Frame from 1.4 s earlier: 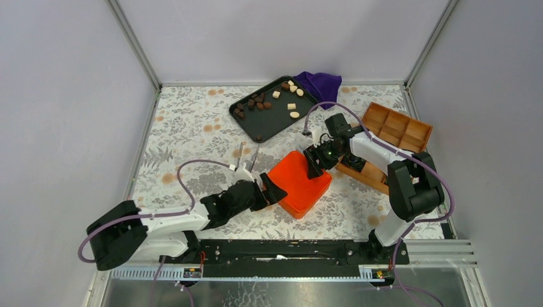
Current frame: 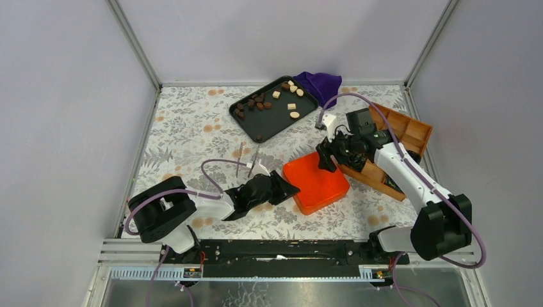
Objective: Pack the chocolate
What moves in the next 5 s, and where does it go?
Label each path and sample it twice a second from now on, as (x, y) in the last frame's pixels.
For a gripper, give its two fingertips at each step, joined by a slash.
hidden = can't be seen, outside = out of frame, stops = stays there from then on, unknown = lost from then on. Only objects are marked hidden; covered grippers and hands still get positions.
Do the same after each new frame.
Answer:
robot's left gripper: (294, 191)/(298, 188) (297, 191)/(300, 189) (299, 190)/(301, 189) (299, 190)/(305, 187) (298, 189)/(305, 186) (289, 193)/(297, 190) (287, 191)/(295, 188) (289, 189)/(297, 186) (289, 188)/(296, 186) (284, 187)/(294, 185) (271, 162)/(272, 161)
robot's right gripper: (319, 167)/(328, 154) (308, 206)/(308, 205) (318, 178)/(319, 173) (335, 170)/(345, 159) (329, 166)/(337, 158) (316, 166)/(323, 160) (325, 167)/(336, 153) (336, 186)/(337, 183) (331, 163)/(332, 160) (320, 164)/(323, 160) (343, 208)/(343, 208)

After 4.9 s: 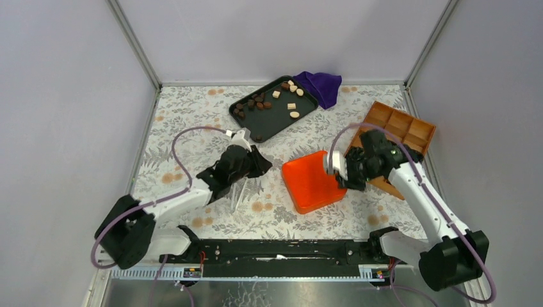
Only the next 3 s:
orange square box: (314, 182) (309, 173) (302, 162) stops
robot's left gripper: (269, 164)/(271, 163) (280, 167)/(281, 167) (266, 167)/(270, 167) (209, 135)/(229, 135) (204, 145)/(225, 147) (211, 157)/(233, 161) (210, 160)/(232, 164)
robot's right gripper: (338, 188)/(338, 188) (337, 199)/(337, 199) (327, 164)/(333, 148) (349, 123)/(375, 110) (354, 117)/(382, 110) (333, 142)/(354, 131) (332, 146)/(351, 134)

